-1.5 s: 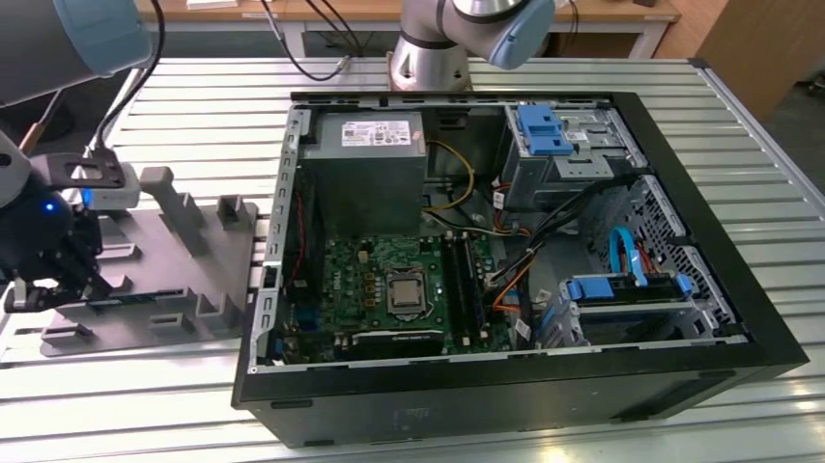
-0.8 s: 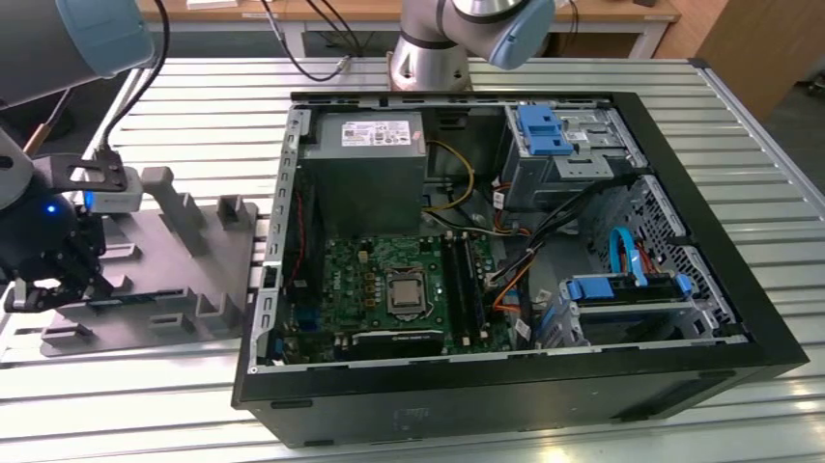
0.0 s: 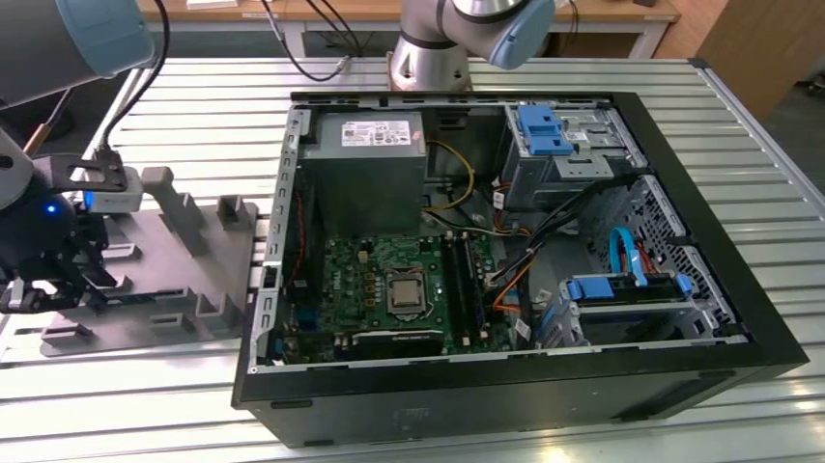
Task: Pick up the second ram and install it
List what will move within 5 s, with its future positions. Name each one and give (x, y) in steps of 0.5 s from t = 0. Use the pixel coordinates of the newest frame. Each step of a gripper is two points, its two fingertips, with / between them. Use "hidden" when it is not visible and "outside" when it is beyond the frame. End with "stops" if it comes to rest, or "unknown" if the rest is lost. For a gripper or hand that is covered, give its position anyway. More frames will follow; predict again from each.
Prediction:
gripper: (108, 301)/(103, 312) (114, 299)/(107, 315) (129, 302)/(122, 318) (132, 304)/(125, 320) (132, 304)/(125, 319) (129, 310)/(128, 313) stops

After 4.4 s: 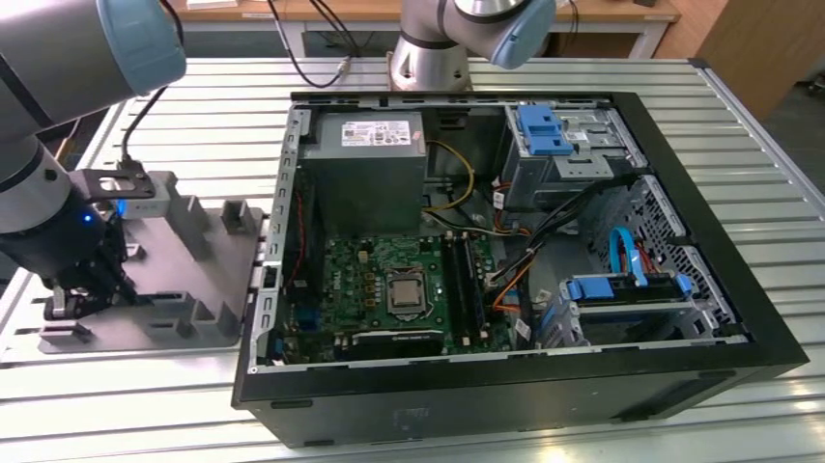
RAM stick: (122, 300) (122, 300) (122, 300) (122, 300) (122, 300) (120, 298) (118, 297) (116, 296) (114, 294) (112, 291) (109, 288)
gripper: (129, 311)/(128, 314) (128, 311)/(127, 314) (128, 311)/(128, 314) (129, 311)/(128, 314) (129, 311)/(128, 314) (129, 311)/(128, 314) (128, 310)/(127, 313) (123, 306)/(122, 309) (119, 303)/(118, 306) (115, 299)/(114, 302) (113, 297)/(112, 300)

